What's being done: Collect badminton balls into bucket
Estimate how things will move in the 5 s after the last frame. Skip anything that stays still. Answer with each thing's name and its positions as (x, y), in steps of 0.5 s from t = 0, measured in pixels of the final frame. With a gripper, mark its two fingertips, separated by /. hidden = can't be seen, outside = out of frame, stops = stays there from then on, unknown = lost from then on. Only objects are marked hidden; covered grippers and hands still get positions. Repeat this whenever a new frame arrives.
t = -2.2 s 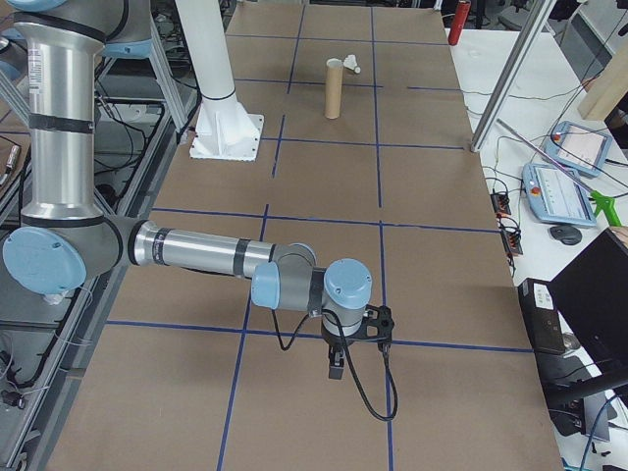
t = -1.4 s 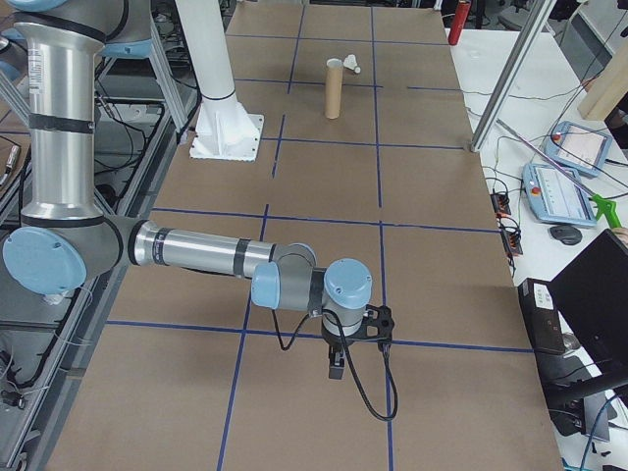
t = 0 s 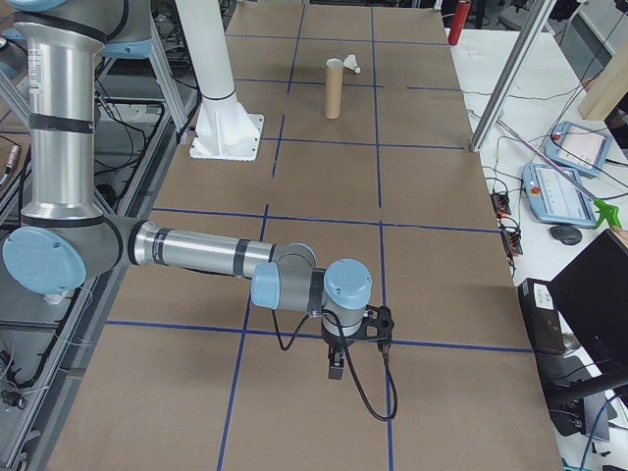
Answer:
white shuttlecock: (351, 64) (351, 64) (351, 64) (351, 64) (351, 64) (351, 64) (348, 62) (345, 61) (341, 59) (347, 47) (354, 35)
right gripper: outside outside outside (349, 44)/(356, 41) (349, 50)/(356, 47) (348, 57)/(355, 54) (347, 57)/(352, 54) (345, 55)/(348, 52) (343, 54)/(345, 51) (349, 43)/(351, 41) (357, 32)/(359, 29)

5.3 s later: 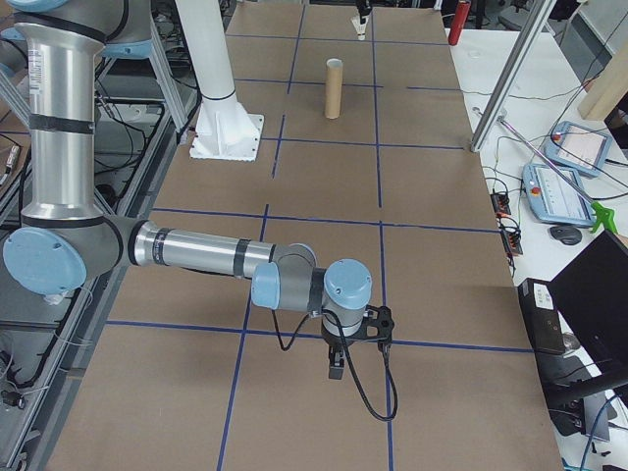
white shuttlecock: (359, 27) (351, 25) (344, 26) (341, 35) (338, 45) (335, 51) (333, 57) (334, 61) stops
right gripper: (362, 24)/(364, 22) (354, 22)/(356, 20) (348, 24)/(350, 21) (345, 35)/(347, 32) (342, 46)/(344, 43) (340, 52)/(342, 49) (338, 58)/(340, 56) (341, 63)/(343, 59) (354, 49)/(355, 45) (362, 39)/(363, 35) outside

